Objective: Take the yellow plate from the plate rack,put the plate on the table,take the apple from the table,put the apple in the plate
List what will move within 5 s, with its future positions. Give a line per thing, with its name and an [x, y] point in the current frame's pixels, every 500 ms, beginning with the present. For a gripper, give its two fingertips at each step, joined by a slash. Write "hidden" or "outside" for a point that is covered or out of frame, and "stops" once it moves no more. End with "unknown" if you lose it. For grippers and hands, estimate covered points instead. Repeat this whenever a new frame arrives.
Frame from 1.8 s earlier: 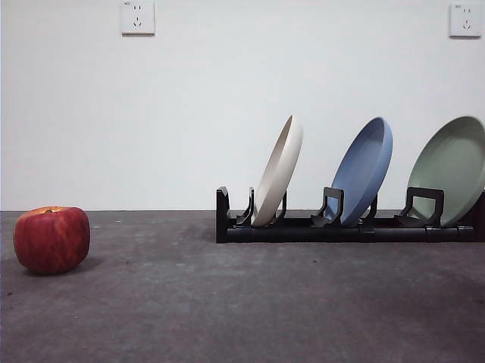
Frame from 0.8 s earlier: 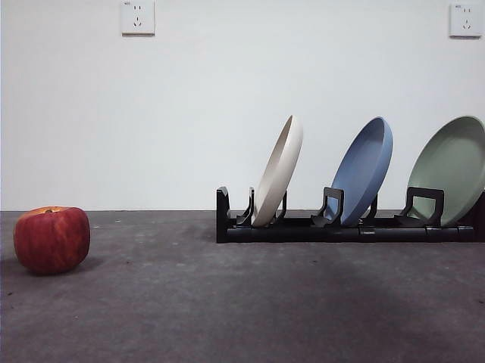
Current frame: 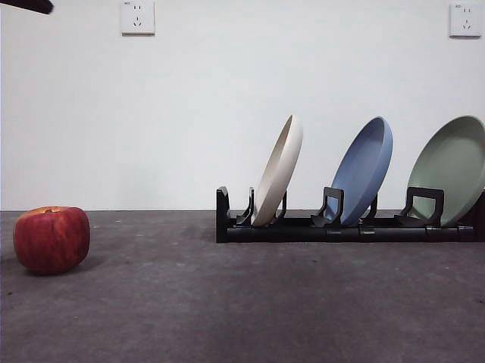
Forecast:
cream plate: [277, 171] [277, 171] [277, 171] [277, 171] [277, 171] [276, 170] [275, 148] [266, 90] [240, 60] [220, 140] [197, 238]
black robot gripper: [49, 12]/[53, 7] [156, 47]/[160, 42] [246, 112]/[261, 95] [264, 141]/[300, 112] [273, 166]/[311, 139] [286, 154]/[303, 141] [290, 120]/[293, 116] [274, 47]/[278, 44] outside outside [206, 249]/[207, 238]

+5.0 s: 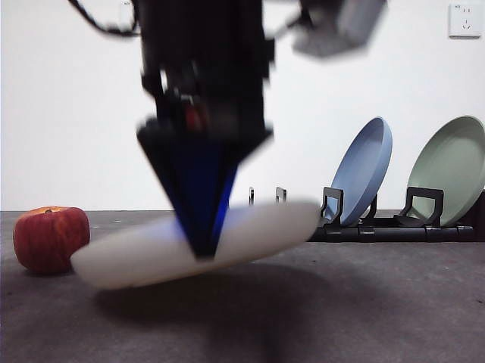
cream plate: [196, 244] [199, 290] stops
red apple: [52, 240] [52, 240] [52, 240] [52, 240] [52, 240] [52, 240] [50, 240] [68, 179] [161, 145] [201, 191] [199, 232]
black robot gripper: [205, 258]/[206, 247] [211, 331]/[213, 312] [201, 66]/[255, 37] [206, 101]/[177, 53] [182, 136]/[89, 86] [94, 188]/[0, 178] [86, 245]/[6, 249] [103, 199]/[32, 200] [198, 166]/[125, 170] [238, 209]/[164, 219] [237, 250]/[162, 261]

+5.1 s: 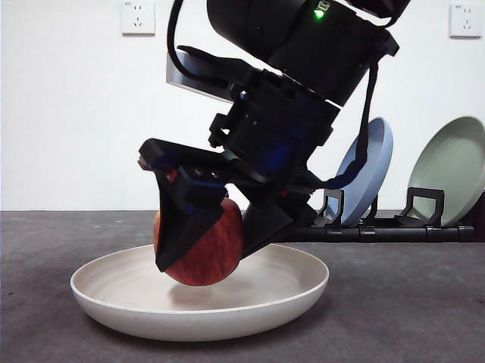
red apple: [199, 241] [198, 259] stops
black robot gripper: [237, 259]/[161, 271] [243, 243]/[149, 247] [260, 170]/[168, 149] outside outside outside outside outside outside outside outside

